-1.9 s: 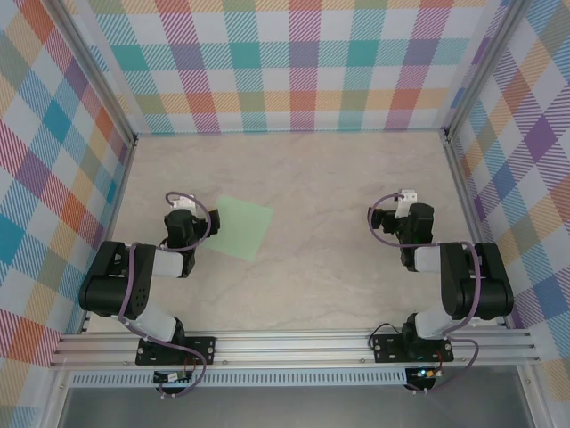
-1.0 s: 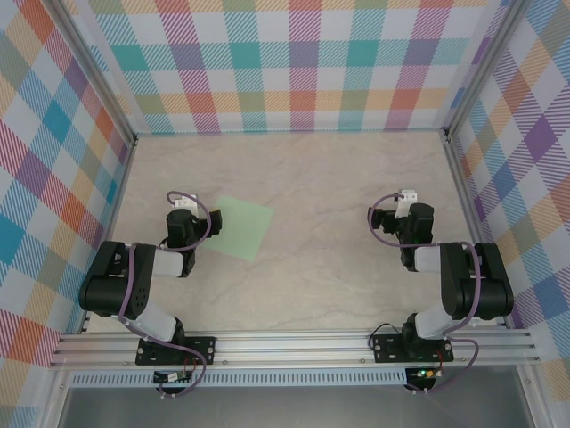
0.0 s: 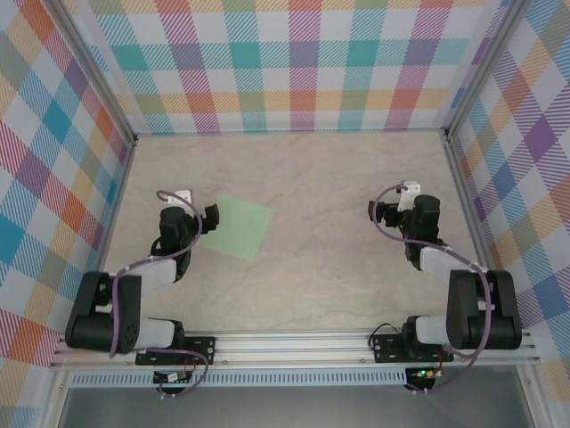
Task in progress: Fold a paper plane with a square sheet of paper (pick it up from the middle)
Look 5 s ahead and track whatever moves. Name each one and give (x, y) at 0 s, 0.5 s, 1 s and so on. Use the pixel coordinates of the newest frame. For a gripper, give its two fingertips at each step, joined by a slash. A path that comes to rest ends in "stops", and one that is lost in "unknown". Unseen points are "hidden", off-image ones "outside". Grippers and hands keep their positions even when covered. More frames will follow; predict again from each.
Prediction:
light green square paper: (237, 227) (237, 227) (237, 227) (237, 227) (238, 227) (257, 234) (262, 238) (270, 240) (288, 242) (298, 244) (304, 246)
robot's left gripper: (180, 207)/(210, 205) (163, 203)/(195, 195) (169, 224)/(197, 210) (203, 232)/(227, 217) (216, 235)/(239, 220) (238, 247)/(261, 230) (235, 259)/(260, 242) (208, 253)/(233, 234) (209, 246)/(234, 231) (217, 242)/(241, 228) (216, 240)/(241, 229)
robot's right gripper: (374, 201)/(403, 199) (381, 201)/(409, 210) (363, 226)/(384, 239) (346, 228)/(364, 241) (327, 232)/(346, 244) (318, 236)/(337, 248) (296, 234)/(313, 242) (261, 223)/(278, 229) (279, 233)/(297, 238) (312, 241)/(331, 246) (276, 242)/(295, 245)

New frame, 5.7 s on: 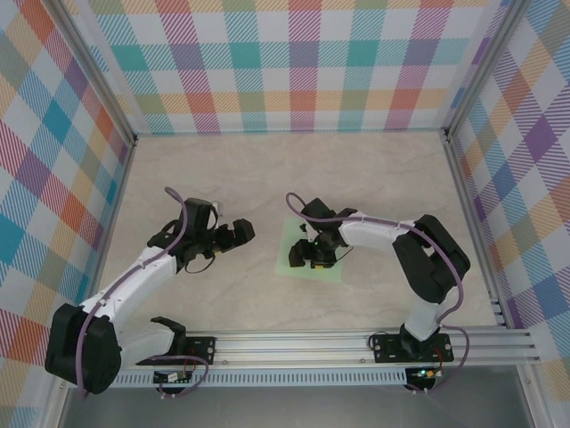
light green square paper: (312, 249) (318, 250) (318, 250) (318, 250) (318, 250) (318, 250) (319, 250) (319, 250) (318, 250) (317, 250) (301, 241)
robot's right gripper: (295, 266)/(312, 266) (306, 264)/(324, 262) (310, 241)/(336, 243) (301, 241)/(331, 243) (301, 249)/(331, 250) (304, 249)/(327, 250) (301, 248)/(328, 249) (301, 247)/(331, 248) (303, 249)/(328, 249) (309, 248)/(321, 248) (307, 239)/(315, 239)

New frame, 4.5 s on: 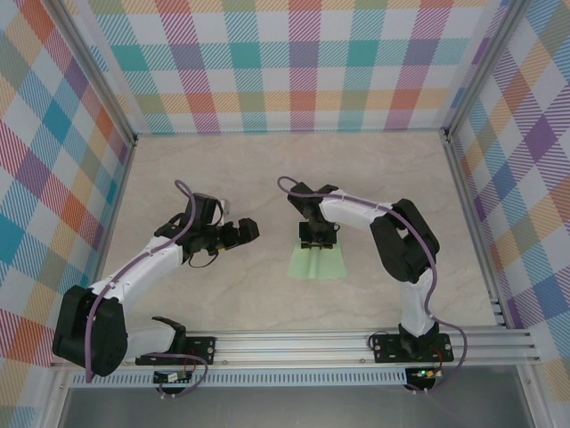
light green square paper: (317, 250) (301, 241) (289, 236) (296, 246) (299, 249) (302, 251) stops
robot's left gripper: (231, 243)/(256, 233) (230, 242)/(256, 232) (230, 241)/(255, 232) (230, 241)/(255, 231) (232, 242)/(257, 232) (235, 243)/(260, 233) (249, 242)/(269, 234) (260, 241)/(280, 234) (265, 241)/(279, 235) (272, 239)/(282, 235) (286, 241)/(291, 239)
robot's right gripper: (309, 248)/(321, 248) (307, 239)/(315, 239) (284, 232)/(292, 234) (297, 243)/(306, 247) (300, 245)/(313, 250) (306, 248)/(323, 252) (311, 246)/(329, 251) (311, 248)/(332, 254) stops

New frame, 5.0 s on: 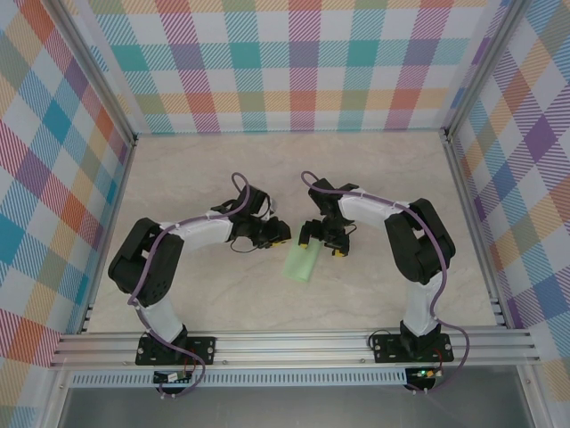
robot's left gripper: (286, 241)/(291, 239) (289, 241)/(293, 239) (295, 245)/(298, 243) (294, 248)/(297, 247) (294, 248)/(296, 247) (294, 248)/(296, 248) (294, 248)/(296, 248) (295, 248)/(296, 248) (295, 248)/(296, 248) (292, 248)/(295, 247) (296, 242)/(300, 241)
robot's right gripper: (307, 247)/(334, 254) (307, 247)/(334, 254) (308, 248)/(334, 255) (307, 247)/(333, 254) (306, 244)/(333, 252) (312, 241)/(312, 241) (309, 248)/(309, 248) (312, 255)/(312, 255) stops

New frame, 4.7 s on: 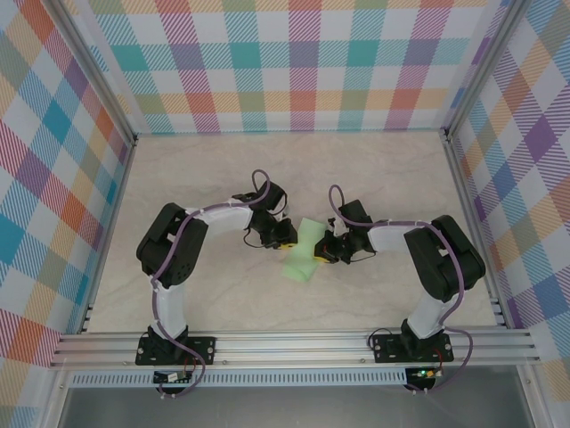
robot's right gripper: (314, 257)/(314, 257) (314, 257)/(314, 257) (313, 256)/(314, 257) (310, 245)/(311, 246) (311, 263)/(311, 263) (311, 260)/(311, 260) (310, 267)/(311, 268) (307, 271)/(307, 271) (308, 272)/(309, 272) (306, 280)/(306, 280) (307, 281)/(308, 281)

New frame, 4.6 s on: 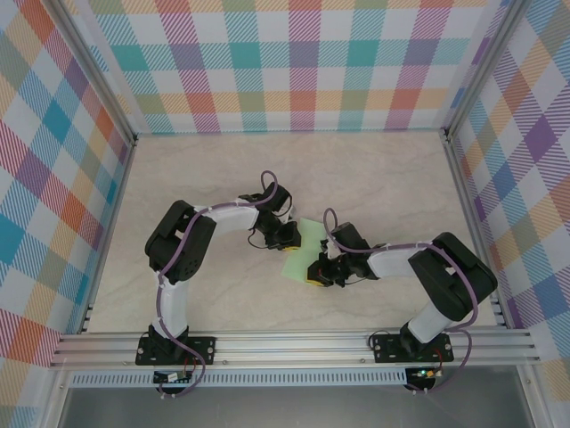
robot's right gripper: (306, 280)/(306, 280) (308, 282)/(308, 282) (311, 259)/(312, 259) (316, 251)/(316, 251) (316, 241)/(316, 241) (318, 242)/(318, 242) (322, 233)/(322, 233) (322, 229)/(322, 229) (323, 229)/(323, 229) (326, 223)/(326, 223) (328, 228)/(328, 228)

